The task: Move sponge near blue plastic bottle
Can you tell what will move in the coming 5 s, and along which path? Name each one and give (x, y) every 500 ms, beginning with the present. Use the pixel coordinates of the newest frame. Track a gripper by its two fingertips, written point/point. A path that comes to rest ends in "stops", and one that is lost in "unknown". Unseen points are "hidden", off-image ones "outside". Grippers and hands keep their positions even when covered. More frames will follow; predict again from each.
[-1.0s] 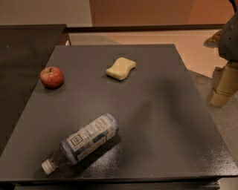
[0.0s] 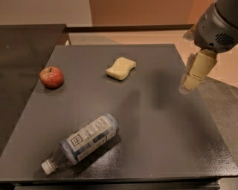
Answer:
robot gripper: (183, 91)/(184, 37) (163, 82)/(170, 34) (147, 78)/(156, 37) (136, 77)/(146, 41) (129, 77)/(138, 45) (126, 79)/(136, 49) (123, 81)/(134, 51) (122, 78)/(129, 56) (122, 76)/(126, 59) (125, 75)/(128, 58) (129, 75)/(131, 58)

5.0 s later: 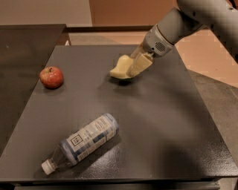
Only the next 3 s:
yellow sponge: (124, 68) (126, 78) (128, 92) (129, 103) (130, 115) (127, 120) (125, 122)
blue plastic bottle: (84, 142) (84, 142) (84, 142) (83, 142) (83, 142) (81, 143) (79, 144)
robot gripper: (129, 75)/(131, 58) (134, 85)/(129, 64) (138, 99)/(128, 77) (140, 109)/(128, 87) (142, 119)/(127, 97) (140, 126)/(124, 101) (138, 128)/(122, 103)

